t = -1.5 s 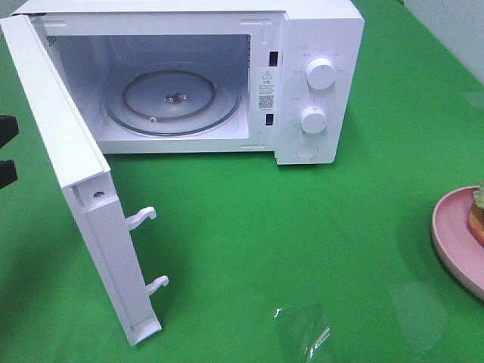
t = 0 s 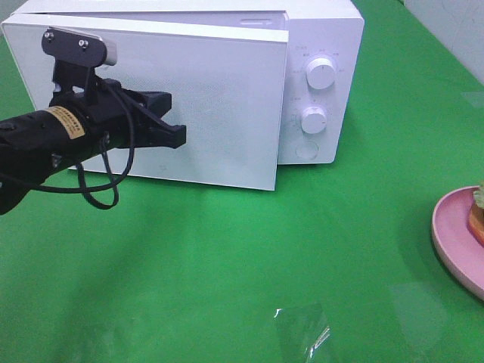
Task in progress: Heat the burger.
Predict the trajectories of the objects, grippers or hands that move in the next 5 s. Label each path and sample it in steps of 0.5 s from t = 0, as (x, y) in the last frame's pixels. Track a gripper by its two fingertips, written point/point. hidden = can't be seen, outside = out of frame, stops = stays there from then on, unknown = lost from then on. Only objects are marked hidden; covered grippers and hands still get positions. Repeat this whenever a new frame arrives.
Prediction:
left gripper: (185, 135)/(171, 101) (237, 127)/(217, 96) (269, 124)/(247, 95) (274, 120)/(249, 93) (271, 144)/(258, 123) (246, 196)/(242, 164) (124, 196)/(64, 176) outside outside outside outside

